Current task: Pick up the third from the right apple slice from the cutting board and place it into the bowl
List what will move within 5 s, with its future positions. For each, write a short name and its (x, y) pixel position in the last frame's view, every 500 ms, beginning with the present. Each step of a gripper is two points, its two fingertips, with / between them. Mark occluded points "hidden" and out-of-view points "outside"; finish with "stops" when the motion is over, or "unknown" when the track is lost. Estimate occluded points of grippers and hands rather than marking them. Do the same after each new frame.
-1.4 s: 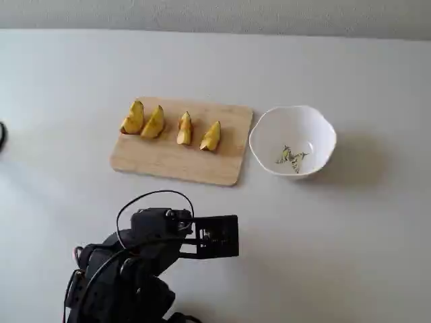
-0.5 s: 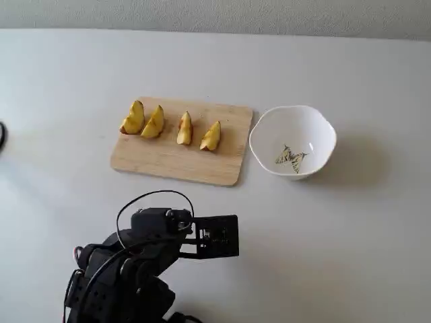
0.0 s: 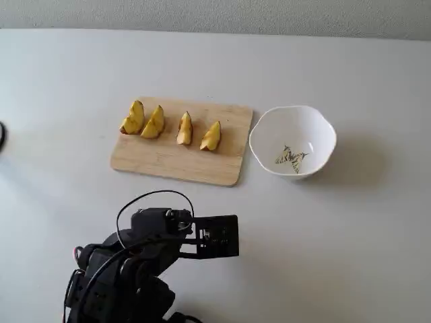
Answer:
yellow apple slice: (154, 123) (154, 123) (154, 123) (154, 123) (154, 123) (154, 123) (153, 122) (153, 118) (153, 114) (211, 98) (271, 89)
gripper: (191, 223)/(191, 223) (191, 223)/(191, 223) (184, 218)/(183, 217) (152, 160)/(139, 144) (153, 129)/(137, 112) (163, 128)/(149, 113) (165, 138)/(154, 125) (166, 138)/(161, 132) (159, 129)/(155, 124) (191, 69)/(187, 60) (283, 106)/(282, 96)

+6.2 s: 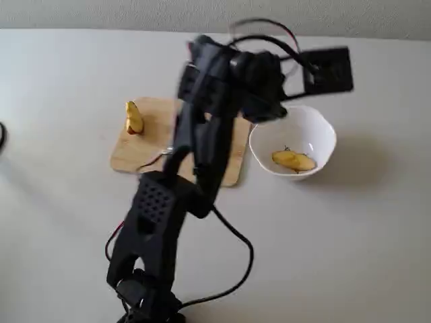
gripper: (279, 105)/(278, 101) (49, 12)/(49, 12) (41, 145)/(40, 145) (185, 190)/(185, 190) (198, 227)/(198, 227) (186, 225)/(186, 225) (181, 225)/(181, 225) stops

